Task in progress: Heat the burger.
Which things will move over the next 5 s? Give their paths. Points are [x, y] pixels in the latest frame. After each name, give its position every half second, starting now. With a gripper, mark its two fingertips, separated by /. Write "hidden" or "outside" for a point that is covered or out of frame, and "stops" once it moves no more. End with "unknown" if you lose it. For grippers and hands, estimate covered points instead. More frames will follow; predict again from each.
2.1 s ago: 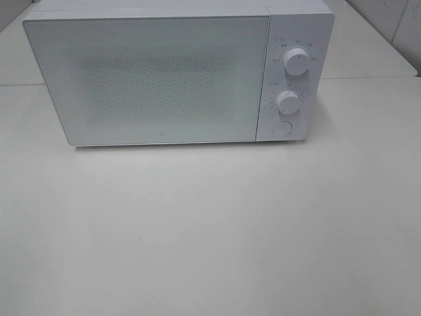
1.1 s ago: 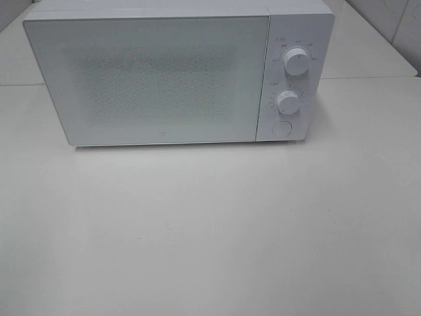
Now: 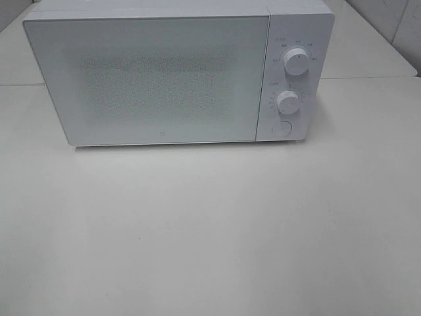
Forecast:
black robot gripper: outside outside outside [377, 79]/[406, 76] [319, 96]/[348, 94] [275, 92]/[304, 91] [273, 97]/[303, 96] [270, 103]/[301, 101] stops

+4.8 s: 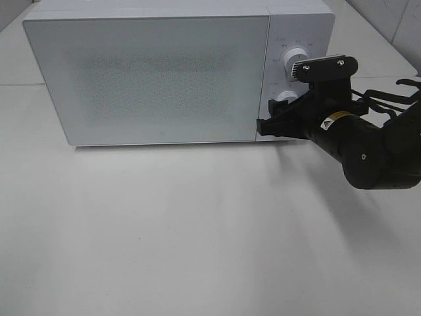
black robot gripper: [271, 105]/[302, 104] [270, 108]/[301, 106] [266, 112]/[298, 111] [269, 102]/[303, 101] [276, 104]/[299, 103] [277, 101]/[299, 105] [283, 96]/[293, 111] [288, 92]/[287, 117] [282, 80]/[284, 119] [240, 100]/[257, 128] [230, 131]/[250, 132]

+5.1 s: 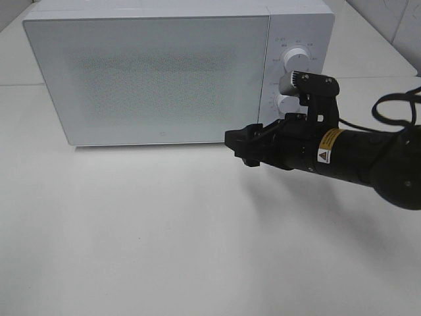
black robot gripper: [230, 138]/[250, 133] [303, 141]/[324, 133] [363, 132]/[407, 134] outside outside outside outside outside outside outside outside

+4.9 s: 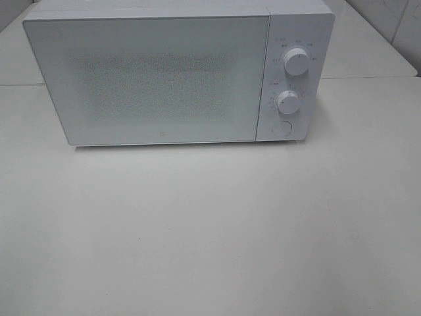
white microwave door: [153, 80] [153, 80] [153, 80] [153, 80] [153, 80] [153, 80] [153, 80] [153, 80] [153, 80] [150, 86] [133, 114]
black robot gripper: outside outside outside [373, 116]/[376, 115] [324, 132]/[327, 133] [283, 133]/[285, 136] [278, 131]/[279, 134] [281, 128]/[282, 132] [275, 127]/[277, 131] stops

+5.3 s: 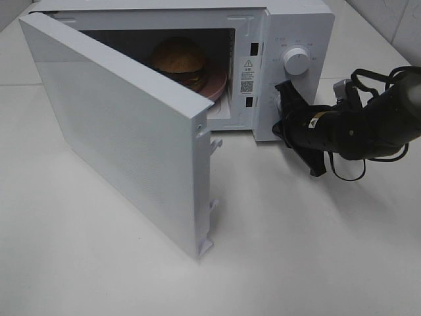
white microwave door: [122, 130] [110, 139] [97, 147] [92, 150] stops
black robot gripper: [275, 127]/[276, 131] [266, 126]/[268, 129] [257, 124]/[260, 126] [261, 126]/[264, 126] [285, 127]/[288, 125] [315, 141]/[322, 139] [296, 156]/[307, 149] [230, 135]/[240, 120] [179, 134]/[182, 105] [154, 127]/[154, 95] [141, 125]/[141, 93]

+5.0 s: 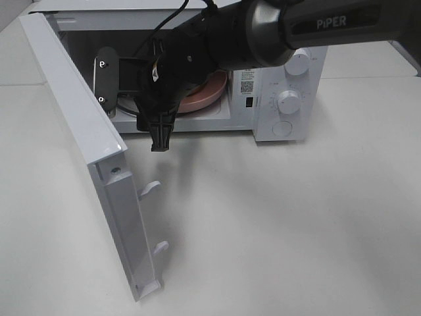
pink plate: [176, 84] [176, 84] [176, 84] [176, 84] [177, 86] [177, 89] [176, 93] [178, 104] [181, 120] [197, 138] [218, 151]
burger: hidden [178, 66] [178, 66] [178, 66] [180, 68] [181, 70] [182, 74] [184, 83] [187, 96] [202, 112] [223, 124]
black robot gripper: [141, 125]/[141, 93] [153, 122]/[156, 91] [163, 117]/[166, 88] [174, 124]/[177, 96] [177, 122]/[179, 104] [180, 120]/[181, 110] [187, 123]/[187, 115] [197, 134]/[196, 126] [209, 150]/[206, 142] [233, 169]/[229, 161] [259, 183]/[255, 174]

